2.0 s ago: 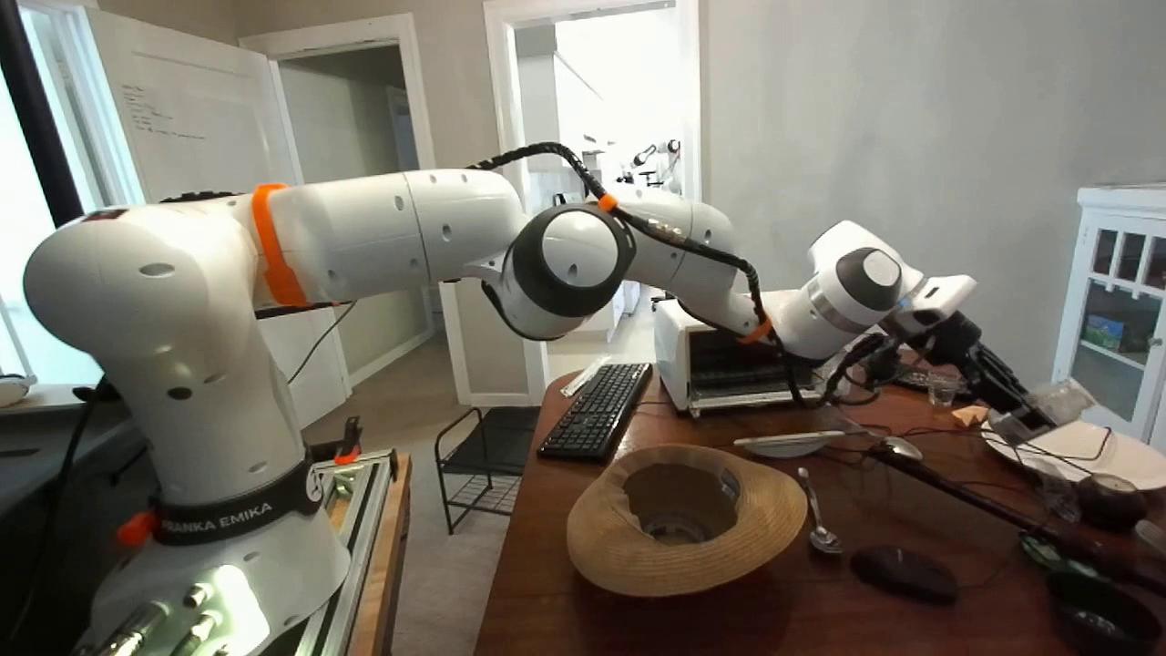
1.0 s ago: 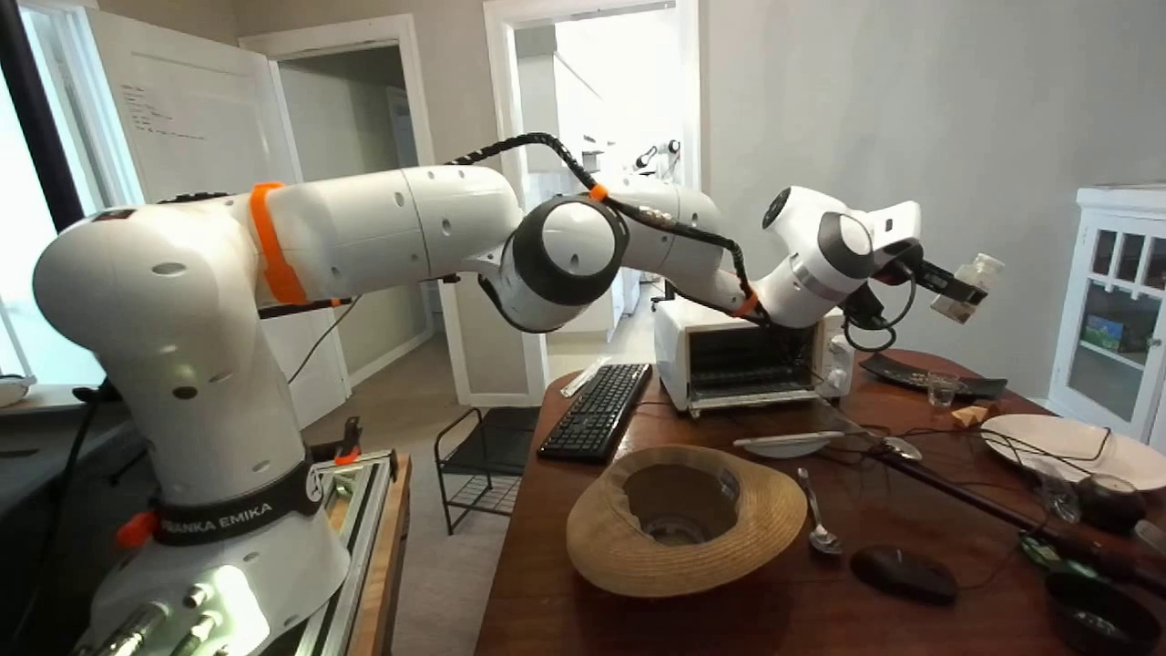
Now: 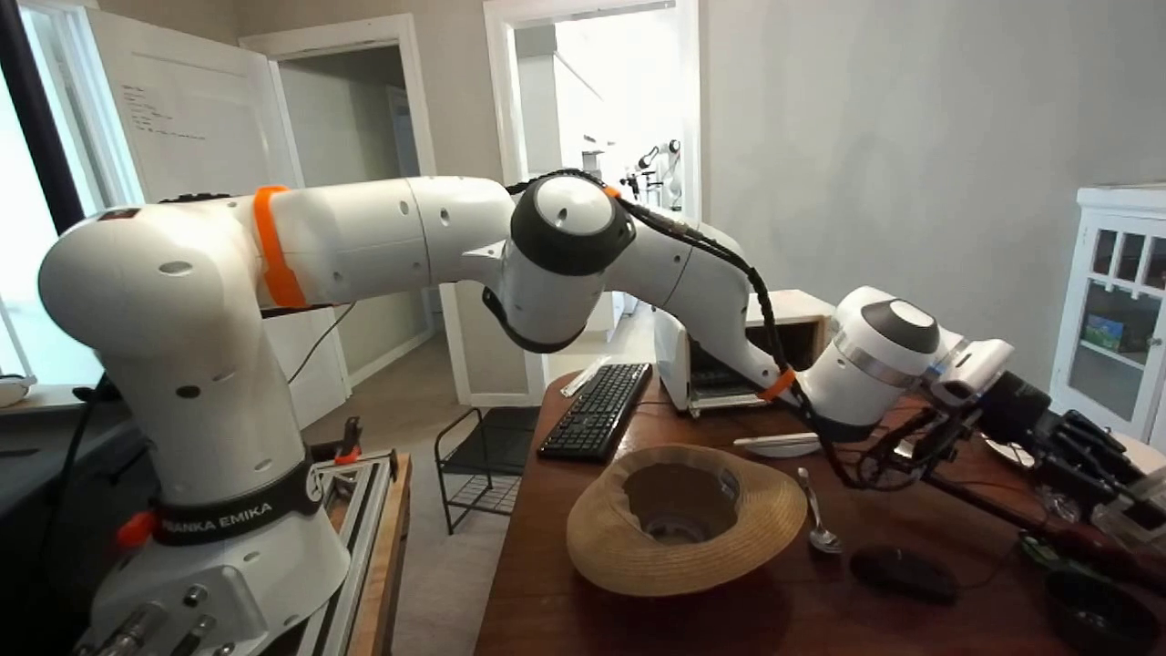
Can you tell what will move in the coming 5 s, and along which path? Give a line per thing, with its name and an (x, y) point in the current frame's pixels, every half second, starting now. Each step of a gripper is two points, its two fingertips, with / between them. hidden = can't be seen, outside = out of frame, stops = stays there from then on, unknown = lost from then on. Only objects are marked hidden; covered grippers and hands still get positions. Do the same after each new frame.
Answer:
clear spice jar with white lid: (1137, 505) (1122, 579) (1114, 611) (1099, 591) (1096, 581) (1113, 580) (1121, 586) (1128, 590) (1125, 592) (1122, 596) (1117, 606)
gripper: (1161, 514)/(1163, 492) (1114, 614)/(1142, 598) (1105, 628)/(1135, 612) (1084, 598)/(1111, 586) (1076, 594)/(1102, 585) (1117, 585)/(1144, 575) (1133, 612)/(1156, 601) (1132, 598)/(1149, 588) (1126, 596)/(1140, 586) (1127, 605)/(1141, 594) (1118, 600)/(1134, 588)

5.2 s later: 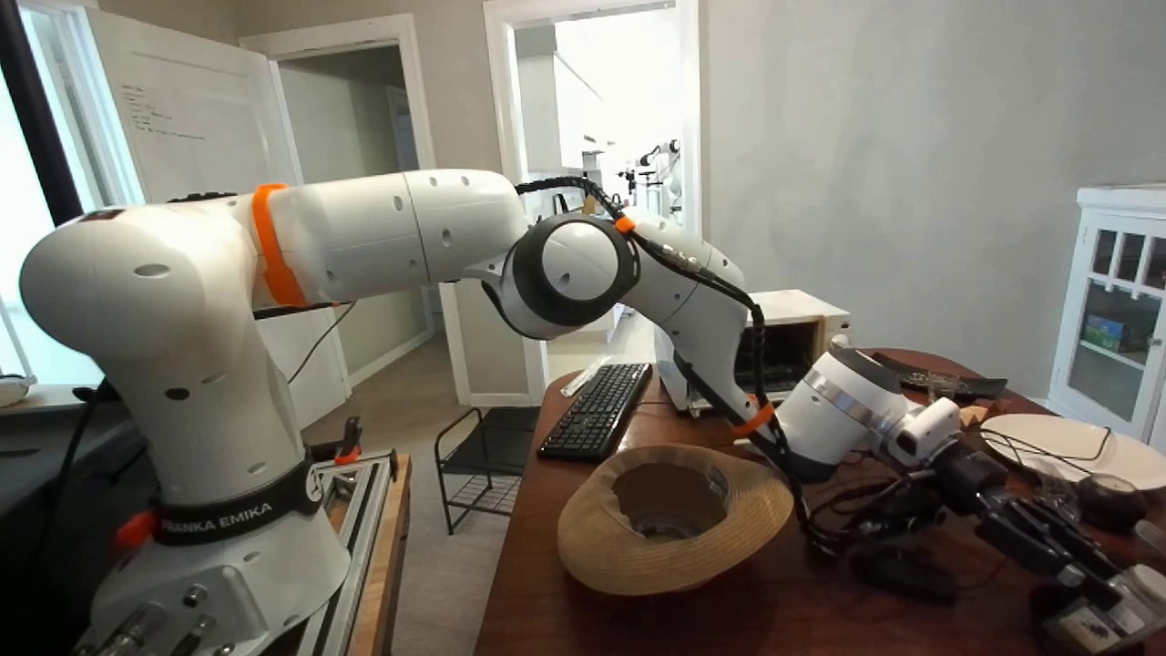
clear spice jar with white lid: (1115, 612) (1110, 609) (1105, 595) (1100, 581) (1093, 563) (1096, 569) (1093, 578) (1088, 590) (1066, 592) stops
gripper: (1119, 596)/(1133, 585) (1117, 592)/(1131, 581) (1086, 570)/(1098, 561) (1095, 564)/(1110, 557) (1089, 536)/(1105, 530) (1091, 539)/(1108, 531) (1089, 557)/(1106, 549) (1084, 570)/(1101, 561) (1061, 567)/(1095, 549) (1059, 546)/(1093, 527) (1057, 524)/(1094, 507)

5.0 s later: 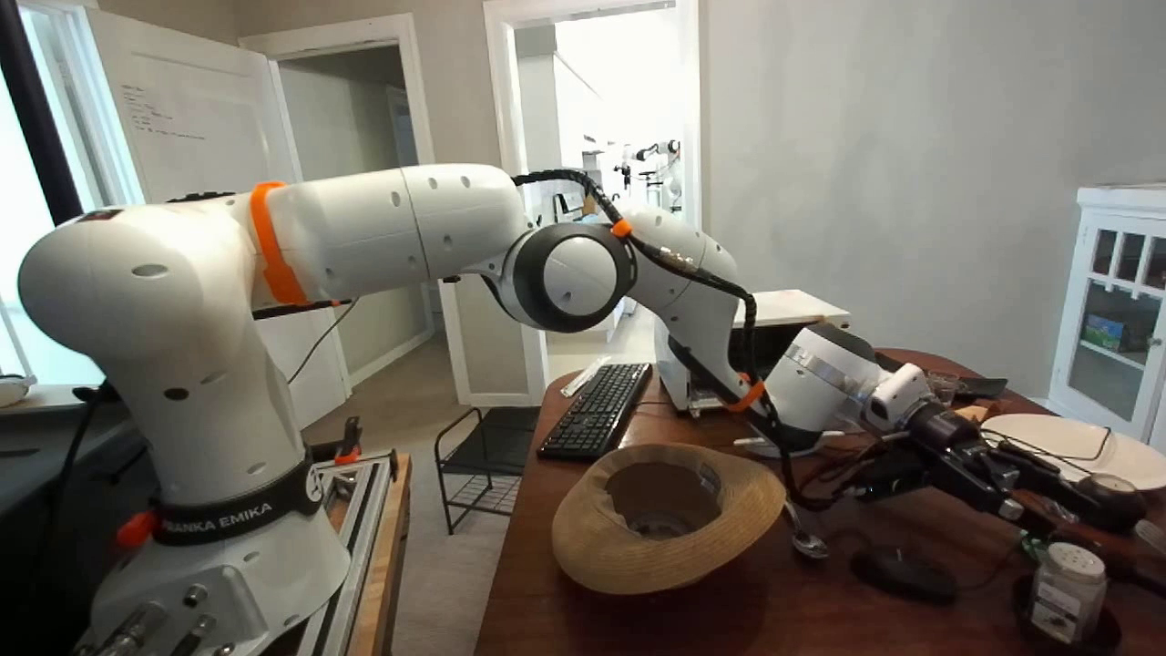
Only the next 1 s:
gripper: (1057, 524)/(1094, 507) (1105, 444)/(1116, 414) (1129, 418)/(1101, 379)

